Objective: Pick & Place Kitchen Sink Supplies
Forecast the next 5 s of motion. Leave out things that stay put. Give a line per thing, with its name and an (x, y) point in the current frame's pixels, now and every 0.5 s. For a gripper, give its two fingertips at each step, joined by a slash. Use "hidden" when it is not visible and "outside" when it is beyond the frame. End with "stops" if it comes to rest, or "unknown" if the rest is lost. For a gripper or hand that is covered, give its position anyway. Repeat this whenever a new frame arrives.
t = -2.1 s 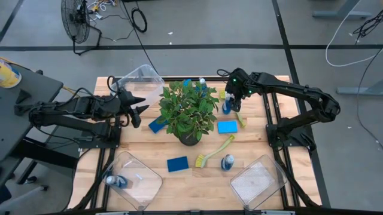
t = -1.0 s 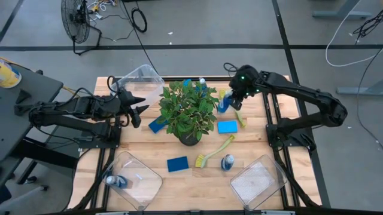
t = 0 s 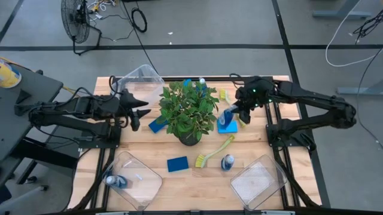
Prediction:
blue dish soap bottle: (226, 118) (220, 134) (217, 153) (213, 164) (209, 177) (205, 180) (200, 181) (196, 181) (195, 181) (193, 181) (190, 177)
robot's left gripper: (149, 103)/(152, 110) (152, 110)/(154, 116) (154, 122)/(152, 128) (153, 144)/(148, 150) (161, 162)/(155, 168) (169, 167)/(164, 174) (173, 165)/(169, 172) (182, 170)/(177, 176) (192, 170)/(187, 179) (197, 169)/(192, 179) (198, 169)/(192, 179)
robot's right gripper: (231, 112)/(232, 108) (228, 126)/(228, 122) (227, 141)/(225, 137) (223, 151)/(220, 147) (219, 166)/(215, 161) (207, 173)/(204, 167) (203, 174)/(199, 169) (203, 172)/(199, 167) (201, 171)/(198, 165) (198, 172)/(194, 166) (195, 165)/(192, 160)

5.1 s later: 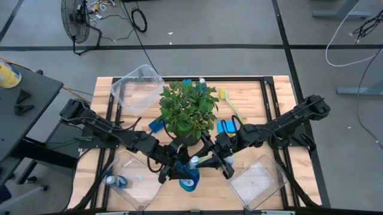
blue dish soap bottle: (190, 176) (190, 177) (179, 181) (156, 192) (142, 186) (128, 178) (125, 167) (124, 164) (126, 166) (129, 165) (132, 164)
robot's left gripper: (199, 169)/(193, 178) (197, 171)/(194, 178) (188, 176)/(183, 182) (162, 193)/(155, 199) (149, 190)/(143, 195) (136, 176)/(130, 181) (133, 167)/(128, 172) (134, 164)/(130, 168) (132, 168)/(127, 172) (138, 164)/(134, 169) (140, 162)/(136, 167)
robot's right gripper: (195, 165)/(192, 160) (196, 166)/(191, 159) (206, 168)/(196, 157) (205, 167)/(197, 158) (202, 162)/(196, 153) (199, 156)/(194, 148) (195, 149)/(190, 142) (193, 144)/(189, 138) (192, 144)/(188, 138) (191, 161)/(188, 153) (193, 165)/(193, 165)

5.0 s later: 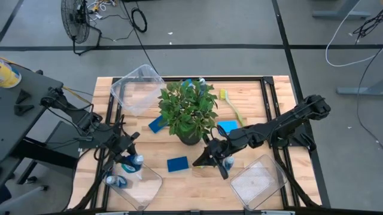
robot's left gripper: (140, 162)/(136, 167) (141, 161)/(137, 166) (142, 161)/(138, 166) (142, 161)/(138, 166) (134, 170)/(130, 174) (133, 169)/(130, 173) (134, 167)/(131, 170) (135, 169)/(132, 173) (136, 168)/(133, 173) (138, 166)/(135, 171) (138, 165)/(134, 171)
robot's right gripper: (193, 165)/(193, 165) (198, 160)/(198, 160) (212, 151)/(212, 151) (217, 133)/(217, 133) (216, 130)/(216, 130) (216, 126)/(216, 126) (216, 126)/(216, 126) (216, 124)/(216, 124) (215, 123)/(215, 123) stops

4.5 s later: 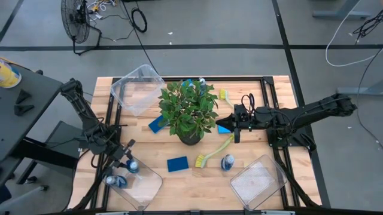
robot's left gripper: (138, 166)/(135, 171) (138, 165)/(134, 171) (138, 165)/(134, 171) (139, 164)/(133, 171) (136, 164)/(129, 172) (129, 158)/(121, 167) (140, 140)/(136, 152) (155, 136)/(154, 147) (157, 158)/(153, 166) (151, 170)/(151, 171) (142, 172)/(142, 172)

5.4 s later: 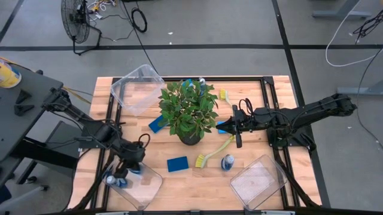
robot's left gripper: (139, 171)/(139, 171) (136, 171)/(136, 171) (150, 157)/(150, 157) (155, 132)/(155, 132) (156, 115)/(156, 115) (158, 102)/(158, 102) (164, 95)/(164, 95) (163, 87)/(164, 88) stops
robot's right gripper: (216, 127)/(216, 127) (216, 127)/(216, 127) (216, 127)/(216, 127) (216, 122)/(216, 122) (217, 109)/(217, 109) (219, 100)/(219, 100) (222, 93)/(222, 93) (219, 94)/(219, 93) (213, 88)/(216, 85) (206, 87)/(211, 79) (205, 86)/(210, 77)

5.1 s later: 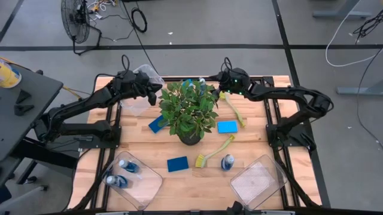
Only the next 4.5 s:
robot's right gripper: (203, 87)/(209, 78) (198, 84)/(204, 76) (202, 93)/(207, 84) (204, 93)/(209, 85) (205, 95)/(210, 86) (201, 92)/(206, 83) (203, 91)/(208, 82) (200, 92)/(205, 84) (201, 91)/(204, 86) (201, 89)/(203, 86)

